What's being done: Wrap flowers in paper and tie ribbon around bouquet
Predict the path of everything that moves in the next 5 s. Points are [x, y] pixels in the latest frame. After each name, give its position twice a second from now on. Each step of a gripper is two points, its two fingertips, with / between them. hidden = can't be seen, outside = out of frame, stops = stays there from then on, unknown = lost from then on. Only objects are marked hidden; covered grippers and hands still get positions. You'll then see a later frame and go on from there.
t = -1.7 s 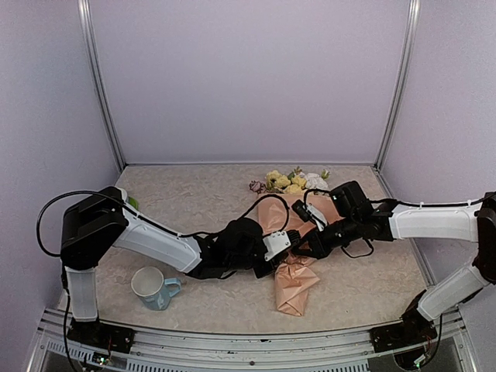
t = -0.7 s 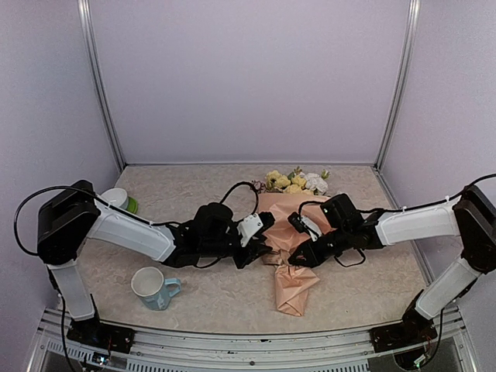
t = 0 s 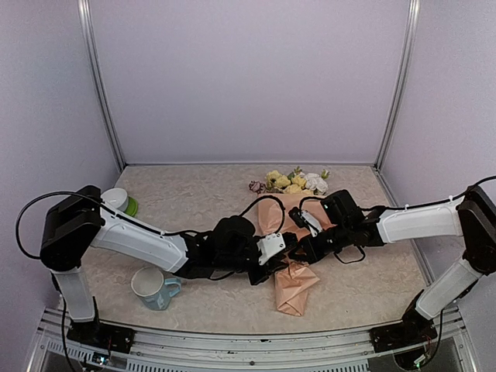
robot's left gripper: [284, 258]/[287, 265] [282, 260]/[285, 265] [283, 261]/[284, 264] [276, 264]/[276, 264] [269, 264]/[273, 272] [281, 257]/[285, 268] [282, 265]/[282, 265] [276, 267]/[276, 268] [276, 270]/[276, 271] [275, 272]/[275, 272] [262, 260]/[267, 273]
robot's right gripper: [290, 256]/[290, 256] [292, 254]/[292, 254] [292, 254]/[292, 254] [293, 252]/[293, 252] [292, 253]/[292, 253] [292, 253]/[292, 253] [292, 254]/[292, 253] [291, 253]/[292, 253] [294, 240]/[300, 237] [290, 249]/[295, 248] [294, 247]/[294, 247]

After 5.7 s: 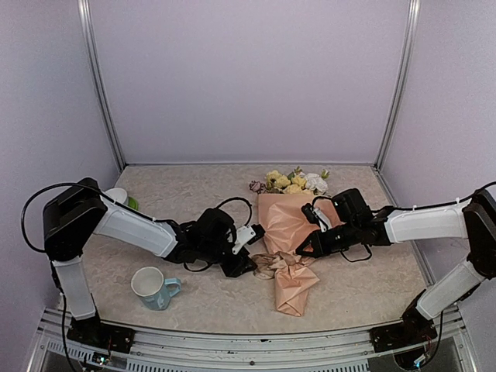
tan satin ribbon: [278, 263] [278, 263] [279, 261] [282, 259] [284, 256] [286, 255] [286, 255] [286, 254] [290, 251] [285, 256] [282, 258]
robot's left gripper: [248, 255]/[256, 267] [252, 265]/[259, 279] [253, 264]/[253, 264] [250, 249]/[250, 249] [250, 237]/[250, 237] [262, 233]/[262, 233] [265, 237]/[265, 237] [271, 229]/[271, 229] [304, 218]/[304, 219] [284, 234]/[284, 234] [264, 251]/[264, 252]

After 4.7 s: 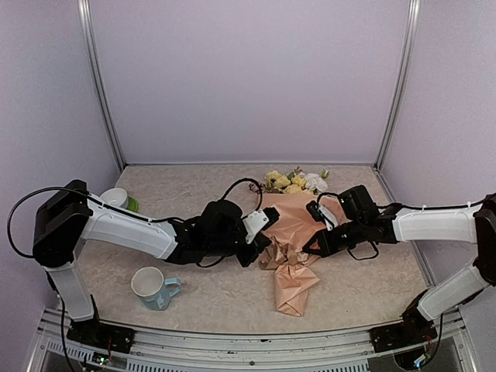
flower bouquet in peach paper: [295, 231] [295, 231] [295, 231] [295, 231] [295, 231] [294, 231] [292, 230] [292, 230] [290, 229] [288, 228] [286, 227]
tan satin ribbon: [282, 258] [281, 259] [280, 262] [278, 265] [278, 266] [276, 265] [273, 263] [273, 263] [268, 258] [264, 256] [261, 255]
robot's left gripper: [270, 242]/[270, 243] [266, 268]/[267, 272] [264, 281]/[265, 299] [263, 229]/[273, 239] [274, 238]/[279, 242] [280, 241]/[280, 241] [271, 239]/[271, 239] [274, 237]/[275, 238] [272, 232]/[272, 232] [271, 231]/[271, 231] [275, 228]/[275, 228]
robot's right gripper: [305, 249]/[305, 249] [305, 251]/[306, 251] [305, 251]/[306, 251] [305, 251]/[305, 251] [303, 251]/[304, 251] [303, 252]/[303, 252] [305, 252]/[305, 252] [301, 254]/[301, 254] [292, 239]/[297, 237] [282, 243]/[288, 241] [280, 253]/[280, 253]

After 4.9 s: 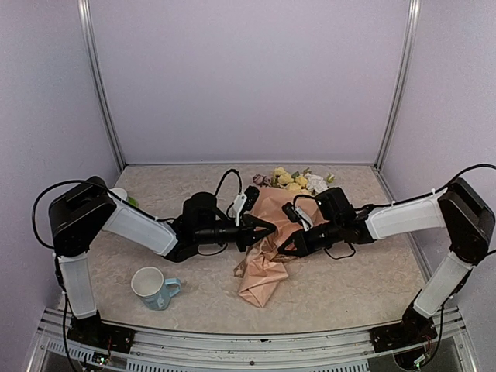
flower bouquet in peach paper: [286, 227] [286, 227] [285, 227] [285, 227] [285, 227] [284, 228] [284, 228] [289, 235] [292, 239] stops
tan satin ribbon: [261, 255] [260, 255] [259, 254] [258, 255] [256, 256] [256, 256] [260, 255] [272, 262] [279, 264] [273, 266] [272, 267]
robot's left gripper: [274, 228]/[274, 228] [278, 237]/[278, 237] [275, 234]/[275, 234] [273, 231]/[274, 231] [274, 232]/[274, 232] [259, 227]/[265, 235] [264, 247]/[268, 251] [277, 260]/[279, 263] [274, 260]/[281, 273] [284, 236]/[290, 254] [290, 242]/[292, 249]
robot's right gripper: [279, 251]/[279, 251] [283, 252]/[283, 252] [276, 238]/[279, 233] [273, 243]/[276, 238] [269, 246]/[270, 244] [272, 244]/[272, 244] [275, 245]/[275, 245] [280, 243]/[280, 243] [293, 249]/[293, 249] [290, 251]/[290, 250] [290, 253]/[290, 253]

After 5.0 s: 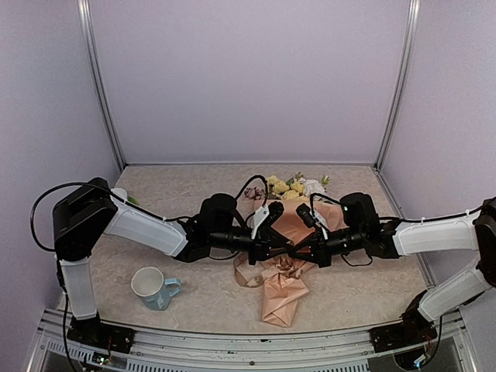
flower bouquet in peach paper: [291, 239] [291, 239] [291, 239] [291, 239] [287, 236] [285, 234] stops
robot's left gripper: [290, 244]/[291, 248] [285, 245]/[285, 245] [280, 248]/[280, 248] [279, 247]/[279, 247] [261, 241]/[261, 241] [256, 243]/[257, 243] [252, 246]/[252, 246] [250, 245]/[250, 245] [250, 245]/[250, 245] [250, 245]/[254, 246] [239, 214]/[249, 217]
robot's right gripper: [290, 253]/[290, 253] [291, 264]/[296, 256] [295, 272]/[302, 264] [295, 278]/[299, 273] [299, 282]/[299, 282] [299, 287]/[299, 287] [299, 292]/[299, 291] [301, 295]/[302, 295] [303, 296]/[303, 296] [300, 290]/[306, 287] [308, 259]/[317, 255]

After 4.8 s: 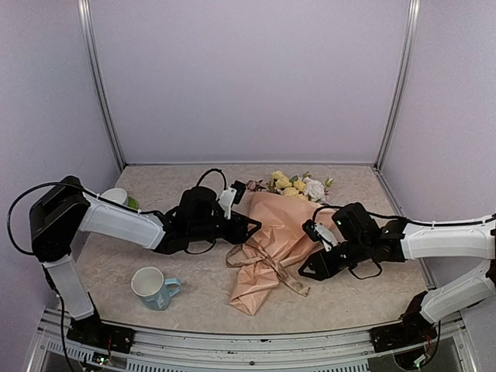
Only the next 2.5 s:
flower bouquet in peach paper: [283, 232] [283, 232] [289, 235] [293, 237] stops
tan satin ribbon: [265, 264] [265, 264] [278, 268] [284, 270] stops
robot's left gripper: [248, 220]/[260, 225] [229, 238]/[235, 239] [255, 260]/[261, 263] [265, 264]/[271, 268] [178, 171]/[206, 175] [134, 204]/[162, 203]
robot's right gripper: [300, 272]/[309, 267] [322, 251]/[331, 250] [335, 238]/[343, 239] [353, 210]/[363, 213] [366, 201]/[386, 204] [377, 204]/[398, 210]

